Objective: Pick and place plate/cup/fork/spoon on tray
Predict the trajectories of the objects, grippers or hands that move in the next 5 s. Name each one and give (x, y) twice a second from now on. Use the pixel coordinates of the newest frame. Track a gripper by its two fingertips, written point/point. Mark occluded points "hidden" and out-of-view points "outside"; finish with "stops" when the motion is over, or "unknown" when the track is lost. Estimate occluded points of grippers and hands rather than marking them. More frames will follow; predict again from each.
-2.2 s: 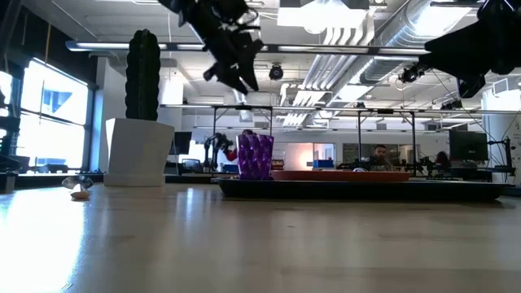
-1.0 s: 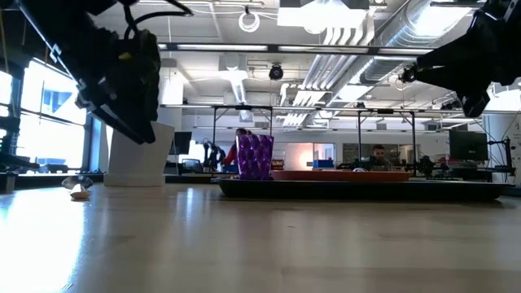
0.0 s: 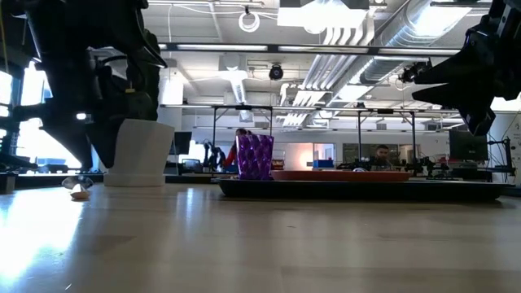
spoon with wooden handle: (78, 187) (73, 189) (70, 190) (66, 189) (59, 174) (99, 127) (181, 84) (215, 74) (246, 67) (257, 65) (254, 67)
robot's left gripper: (93, 166)/(111, 166) (69, 176)/(89, 177) (75, 192)/(91, 196) (82, 195)/(86, 196) (79, 178)/(82, 179) (132, 130)/(135, 129) (207, 62)/(209, 58) (231, 66)/(233, 63) (264, 70)/(267, 71) (262, 62)/(265, 65) (258, 66)/(262, 69)
robot's right gripper: (414, 80)/(412, 94) (414, 80)/(412, 94) (414, 81)/(412, 94) (414, 81)/(413, 95) (414, 88)/(413, 101) (394, 69)/(393, 82) (322, 30)/(324, 45) (316, 11)/(320, 30) (313, 18)/(318, 36) (330, 38)/(337, 52) (331, 6)/(337, 21)

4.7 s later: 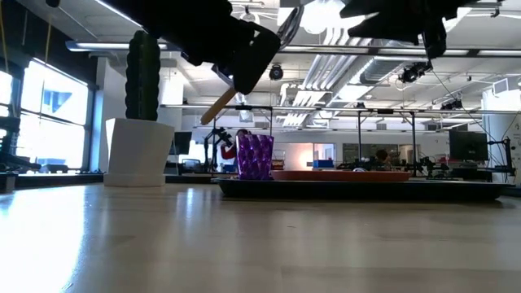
spoon with wooden handle: (254, 65) (255, 69) (255, 74) (295, 91) (375, 114) (426, 141) (417, 166) (407, 173) hidden hidden hidden
robot's left gripper: (258, 64)/(262, 67) (259, 68)/(262, 71) (259, 69)/(262, 73) (269, 75)/(276, 82) (287, 118)/(293, 126) (288, 118)/(293, 125) (287, 97)/(293, 102) (275, 102)/(280, 107) (254, 109)/(259, 115) (256, 119)/(262, 123) (111, 131)/(110, 131)
robot's right gripper: (339, 19)/(346, 34) (318, 6)/(324, 22) (297, 26)/(303, 42) (309, 83)/(310, 83) (385, 71)/(385, 71) (403, 119)/(403, 119) (392, 151)/(392, 151) (376, 163)/(376, 165) (375, 163)/(378, 165) (368, 112)/(368, 113) (398, 109)/(398, 109)

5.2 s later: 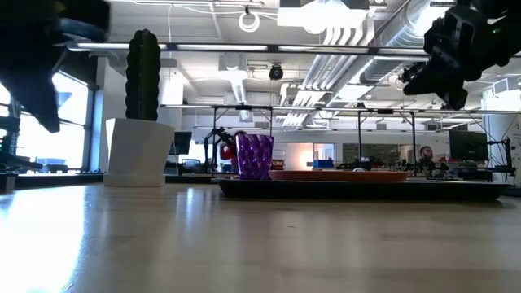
fork with wooden handle: hidden hidden hidden hidden (10, 216) (129, 170) (231, 105) (269, 92) (327, 96) (389, 105) (440, 131)
robot's left gripper: (64, 130)/(64, 130) outside outside (23, 183)/outside (27, 208)/outside (110, 188)/(106, 189) (208, 119)/(207, 119) (249, 111)/(249, 111) (248, 101)/(248, 102) (206, 106)/(206, 111) (177, 112)/(182, 118)
robot's right gripper: (403, 93)/(403, 93) (379, 55)/(379, 55) (375, 47)/(375, 47) (394, 61)/(394, 61) (411, 40)/(411, 40) outside (335, 7)/(328, 14) (294, 82)/(282, 83) (300, 96)/(293, 98) (337, 127)/(338, 126) (434, 136)/(439, 136)

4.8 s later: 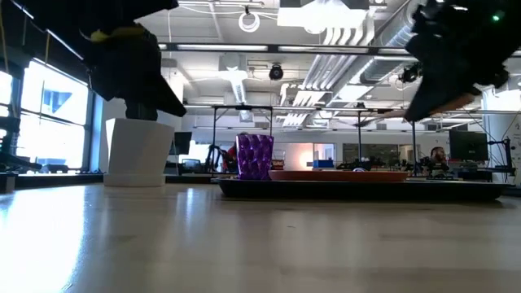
fork with wooden handle: (427, 110) (452, 156) (449, 168) (456, 177) (455, 180) hidden hidden hidden hidden hidden hidden
robot's left gripper: (184, 104)/(188, 110) (184, 108)/(190, 114) (185, 109)/(192, 114) (183, 111)/(189, 116) (182, 111)/(189, 117) (181, 114)/(187, 120) (177, 102)/(183, 108) (223, 125)/(226, 130) (274, 19)/(275, 15) (208, 11)/(207, 5) (179, 36)/(181, 33)
robot's right gripper: (404, 121)/(408, 120) (447, 163)/(454, 164) (431, 177)/(438, 178) (438, 185)/(445, 184) (436, 194)/(443, 193) (434, 194)/(449, 192) (413, 152)/(430, 148) (339, 45)/(335, 57) outside outside (428, 4)/(418, 16)

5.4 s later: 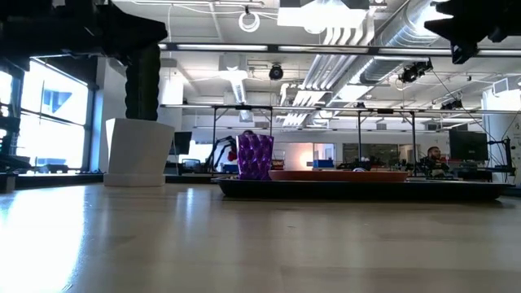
robot's left gripper: (170, 32)/(169, 26) (150, 31)/(147, 25) (145, 30)/(143, 24) (141, 63)/(140, 58) (142, 76)/(141, 71) (143, 87)/(143, 87) (139, 65)/(139, 65) (135, 75)/(135, 75) stops
robot's right gripper: (437, 7)/(426, 21) (425, 30)/(416, 42) (421, 34)/(409, 46) (412, 58)/(402, 68) (415, 68)/(404, 78) (406, 86)/(400, 91) (400, 94)/(400, 95) stops

